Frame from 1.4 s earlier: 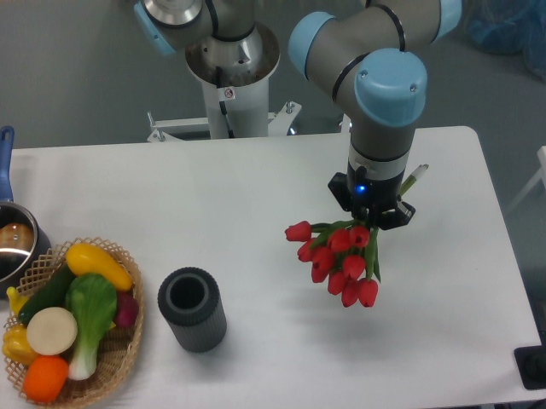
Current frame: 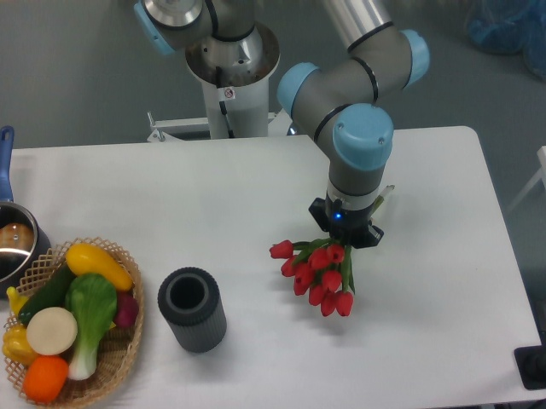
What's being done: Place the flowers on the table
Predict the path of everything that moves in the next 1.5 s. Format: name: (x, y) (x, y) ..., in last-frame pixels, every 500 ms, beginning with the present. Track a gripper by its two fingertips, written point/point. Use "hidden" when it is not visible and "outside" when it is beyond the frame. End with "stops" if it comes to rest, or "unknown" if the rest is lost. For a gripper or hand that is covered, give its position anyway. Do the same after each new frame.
red tulip bouquet: (325, 262) (317, 268) (312, 272) (312, 272)
black robot gripper: (335, 240)/(347, 247) (324, 249)/(336, 256) (311, 250)/(336, 265) (304, 246)/(344, 270)

